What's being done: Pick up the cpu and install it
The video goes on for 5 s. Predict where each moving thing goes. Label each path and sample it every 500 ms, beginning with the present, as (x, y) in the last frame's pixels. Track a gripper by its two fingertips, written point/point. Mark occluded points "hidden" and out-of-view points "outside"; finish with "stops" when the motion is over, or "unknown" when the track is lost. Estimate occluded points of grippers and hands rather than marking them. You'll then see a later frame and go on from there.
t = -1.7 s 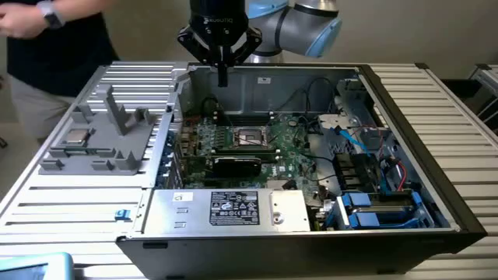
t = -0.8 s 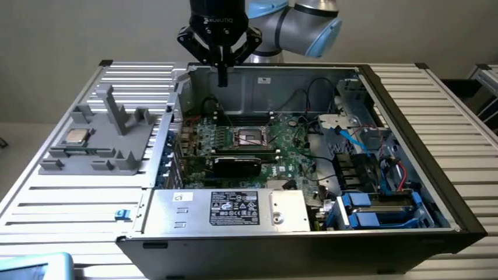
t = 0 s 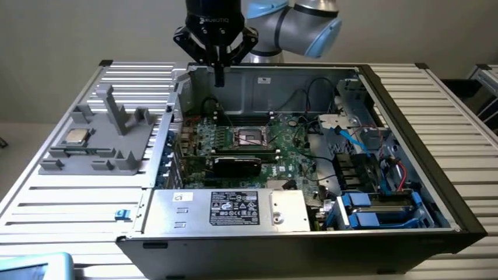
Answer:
gripper: (220, 84)/(219, 84) (207, 84)/(206, 84) (194, 84)/(193, 84) (181, 84)/(180, 84) (169, 84)/(168, 84) (156, 84)/(156, 84) (143, 84)/(143, 84) (134, 84)/(133, 84) (122, 83)/(121, 83) (110, 82)/(109, 82) (105, 79)/(105, 79)

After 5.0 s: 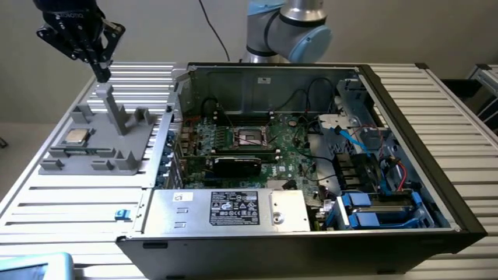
gripper: (105, 79)/(105, 79) (98, 77)/(97, 77) (88, 77)/(87, 77) (79, 77)/(78, 77) (69, 78)/(68, 78) (59, 79)/(58, 79) (48, 79)/(47, 79) (41, 78)/(41, 78) (41, 75)/(41, 75) stops

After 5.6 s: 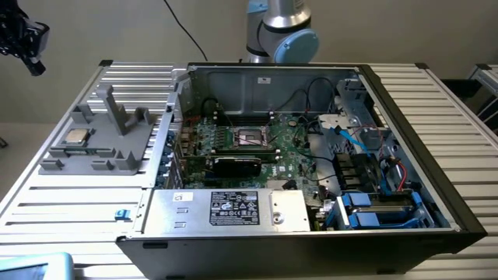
gripper: (40, 73)/(39, 73) (40, 73)/(39, 73) (42, 73)/(37, 73) (47, 73)/(31, 72) (50, 72)/(27, 72) (50, 72)/(27, 72) (50, 72)/(27, 71) (52, 71)/(25, 71) (52, 72)/(25, 71) (52, 73)/(25, 72) (56, 75)/(26, 75)

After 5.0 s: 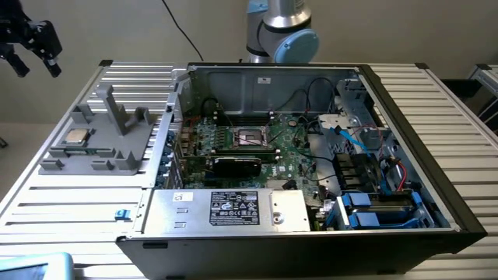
gripper: (56, 75)/(26, 75) (59, 80)/(30, 79) (61, 84)/(31, 83) (61, 87)/(32, 86) (62, 90)/(33, 89) (65, 93)/(35, 93) (69, 95)/(34, 96) (71, 98)/(35, 100) (72, 102)/(37, 104) (74, 106)/(39, 107) (75, 108)/(40, 109)

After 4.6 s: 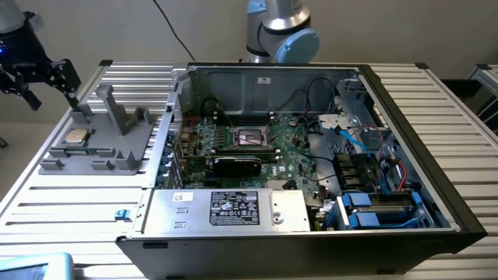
gripper: (74, 106)/(39, 108) (75, 108)/(40, 109) (77, 111)/(43, 113) (79, 114)/(45, 116) (81, 117)/(47, 119) (83, 120)/(49, 121) (84, 123)/(52, 124) (86, 126)/(53, 127) (87, 129)/(55, 130) (87, 130)/(56, 130) (89, 132)/(58, 132)

